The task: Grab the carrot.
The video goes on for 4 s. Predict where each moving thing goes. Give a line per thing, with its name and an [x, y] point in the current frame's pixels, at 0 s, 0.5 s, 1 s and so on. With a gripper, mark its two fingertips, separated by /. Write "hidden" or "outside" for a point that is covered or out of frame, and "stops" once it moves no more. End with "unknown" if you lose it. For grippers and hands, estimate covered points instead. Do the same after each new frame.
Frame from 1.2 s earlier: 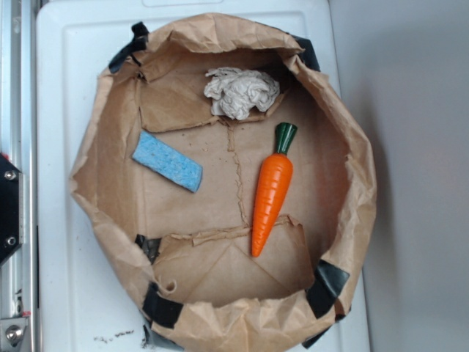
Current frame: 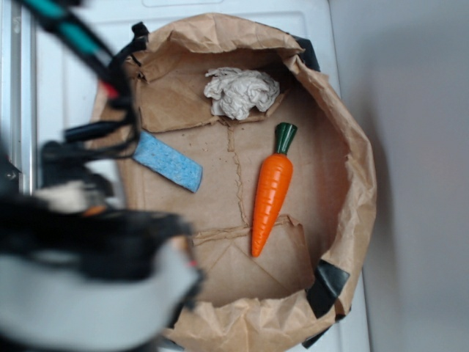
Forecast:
orange toy carrot: [273, 188] hidden hidden hidden [273, 188] [273, 188] [275, 188] [274, 194] [270, 199]
black robot gripper: [73, 198]/[73, 337] [148, 161]/[152, 295] [224, 125]/[232, 253] [235, 132]/[247, 240] [244, 143]/[266, 220] [242, 157]/[273, 212] [253, 187]/[275, 227] [243, 200]/[257, 230] [227, 202]/[239, 232]

